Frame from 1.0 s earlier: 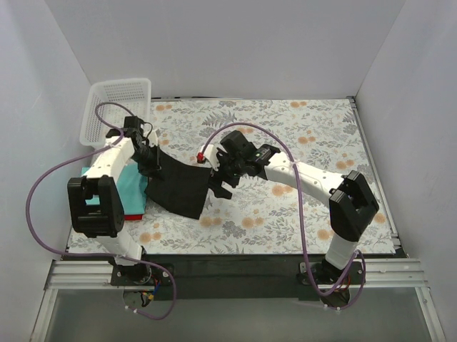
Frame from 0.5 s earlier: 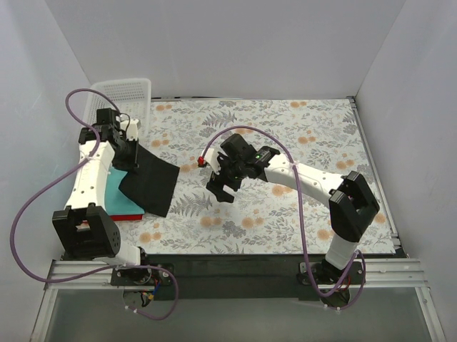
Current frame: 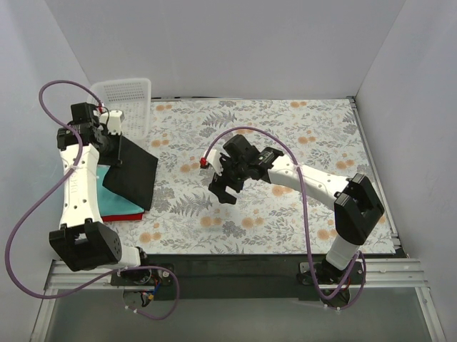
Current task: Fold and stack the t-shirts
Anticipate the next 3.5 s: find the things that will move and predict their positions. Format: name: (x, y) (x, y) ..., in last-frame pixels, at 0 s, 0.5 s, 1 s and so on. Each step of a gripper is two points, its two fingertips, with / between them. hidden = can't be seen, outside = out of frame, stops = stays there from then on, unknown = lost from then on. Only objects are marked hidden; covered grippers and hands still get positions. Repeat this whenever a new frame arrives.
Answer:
black folded t-shirt: (131, 174) (125, 176) (121, 179) (118, 182) (115, 184) (113, 185) stops
robot's left gripper: (119, 164)/(121, 164) (108, 165)/(110, 166) (99, 171)/(102, 171) (93, 182)/(95, 182) (89, 185)/(91, 186) (76, 183)/(87, 185) (120, 106)/(143, 116) (192, 134)/(212, 140)
robot's right gripper: (220, 201)/(226, 180) (221, 202)/(227, 181) (221, 202)/(227, 181) (223, 205)/(229, 184) (224, 206)/(230, 185) (225, 204)/(232, 184) (255, 165)/(269, 150) (300, 165)/(319, 159)

